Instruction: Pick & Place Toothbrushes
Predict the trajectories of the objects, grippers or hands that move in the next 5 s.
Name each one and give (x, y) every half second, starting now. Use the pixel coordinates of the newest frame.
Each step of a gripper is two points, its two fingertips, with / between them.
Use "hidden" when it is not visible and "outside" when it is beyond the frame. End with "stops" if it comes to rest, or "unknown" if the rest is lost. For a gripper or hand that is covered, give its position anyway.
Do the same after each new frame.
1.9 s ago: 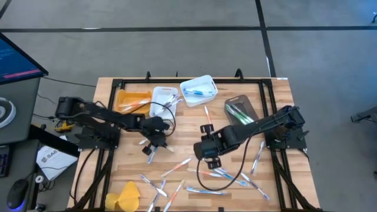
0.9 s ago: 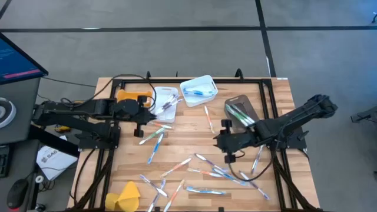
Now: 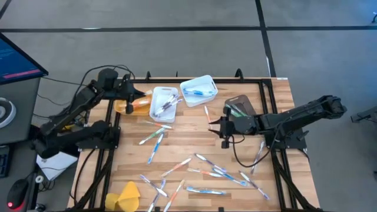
robot's left gripper: (146, 95)/(146, 95) (143, 94)/(143, 94) (141, 95)/(141, 95) (140, 99)/(140, 99) (141, 103)/(141, 103) (143, 102)/(143, 102) (144, 102)/(145, 102) (142, 100)/(144, 102) (141, 96)/(144, 100) stops
robot's right gripper: (208, 129)/(209, 124) (209, 138)/(208, 133) (209, 138)/(208, 133) (209, 138)/(208, 133) (209, 138)/(208, 133) (209, 138)/(208, 132) (209, 138)/(208, 132) (209, 138)/(208, 132) (209, 138)/(208, 132) (213, 146)/(212, 139) (207, 155)/(206, 145)

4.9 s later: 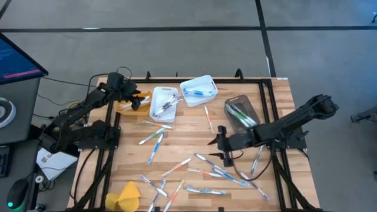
purple toothbrush: (211, 163) (211, 163) (211, 163) (211, 163) (211, 163) (211, 163) (211, 163) (210, 162) (211, 156) (210, 148) (203, 139)
robot's left gripper: (141, 93)/(145, 98) (141, 93)/(145, 98) (141, 93)/(145, 98) (141, 93)/(145, 98) (141, 92)/(145, 98) (141, 92)/(145, 98) (141, 92)/(145, 98) (141, 92)/(145, 98) (142, 92)/(146, 98) (147, 95)/(150, 101) (162, 112)/(162, 120)
robot's right gripper: (209, 154)/(208, 145) (208, 159)/(207, 149) (206, 163)/(205, 154) (203, 162)/(202, 154) (202, 163)/(201, 155) (202, 161)/(201, 156) (202, 159)/(201, 157) (201, 157)/(201, 157) (202, 154)/(202, 154) (202, 144)/(202, 144) (196, 138)/(196, 138)

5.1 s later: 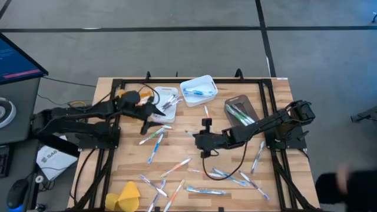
purple toothbrush: (201, 138) (192, 136) (188, 131) (186, 130) (186, 130) (186, 130) (182, 122) (175, 109) (171, 100) (169, 99) (167, 99)
robot's left gripper: (165, 115)/(164, 124) (174, 122)/(172, 131) (185, 126)/(183, 136) (189, 125)/(188, 135) (189, 126)/(188, 133) (189, 129)/(189, 130) (187, 128)/(187, 128) (173, 106)/(173, 106) (179, 102)/(179, 103) (175, 95)/(175, 96) (173, 93)/(173, 93)
robot's right gripper: (193, 135)/(193, 135) (184, 133)/(184, 133) (183, 130)/(183, 130) (182, 129)/(182, 129) (182, 129)/(182, 129) (183, 129)/(183, 129) (195, 125)/(199, 118) (199, 122)/(204, 115) stops

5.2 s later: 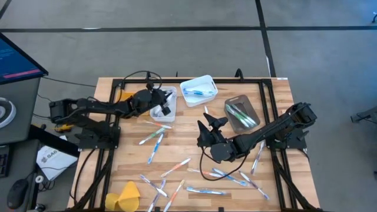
robot's left gripper: (171, 91)/(172, 92) (168, 93)/(168, 93) (165, 95)/(165, 96) (162, 97)/(162, 97) (161, 97)/(161, 98) (163, 104)/(163, 105) (163, 104)/(164, 105) (162, 101)/(163, 105) (160, 94)/(162, 100) (171, 104)/(172, 111) (170, 127)/(169, 135)
robot's right gripper: (199, 120)/(204, 113) (199, 120)/(204, 113) (199, 120)/(204, 113) (198, 120)/(204, 113) (198, 120)/(204, 113) (198, 120)/(204, 113) (198, 120)/(204, 113) (198, 120)/(204, 113) (199, 122)/(204, 115) (203, 133)/(208, 124) (215, 163)/(213, 152)

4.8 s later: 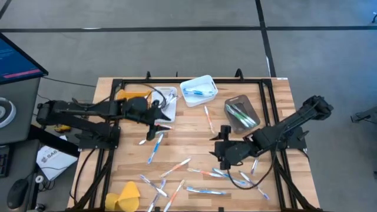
blue toothbrush: (230, 177) (230, 177) (230, 177) (230, 177) (230, 173) (230, 168) (226, 161) (222, 145) (213, 118) (207, 106) (201, 93)
purple toothbrush: (254, 185) (254, 185) (254, 185) (254, 185) (255, 182) (256, 178) stops
robot's left gripper: (171, 120)/(170, 127) (169, 129)/(168, 137) (169, 129)/(168, 137) (169, 129)/(168, 137) (169, 129)/(168, 137) (168, 130)/(167, 138) (168, 131)/(167, 139) (167, 133)/(166, 141) (169, 132)/(167, 140) (166, 134)/(164, 141) (164, 139)/(161, 146)
robot's right gripper: (210, 152)/(210, 141) (219, 167)/(219, 157) (227, 177)/(227, 167) (228, 180)/(229, 170) (228, 177)/(229, 168) (228, 169)/(228, 168) (224, 161)/(224, 160) (222, 139)/(222, 139) (210, 115)/(210, 115) (201, 89)/(201, 89) (197, 92)/(197, 92)

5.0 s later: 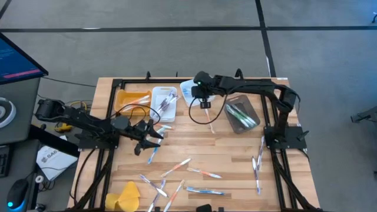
robot's right gripper: (197, 92)/(197, 92) (198, 91)/(198, 91) (199, 92)/(199, 91) (200, 95)/(200, 89) (203, 104)/(204, 95) (211, 143)/(209, 133) (205, 175)/(204, 164) (212, 183)/(211, 172) (211, 181)/(210, 170) (210, 178)/(209, 171) (210, 172)/(210, 171)

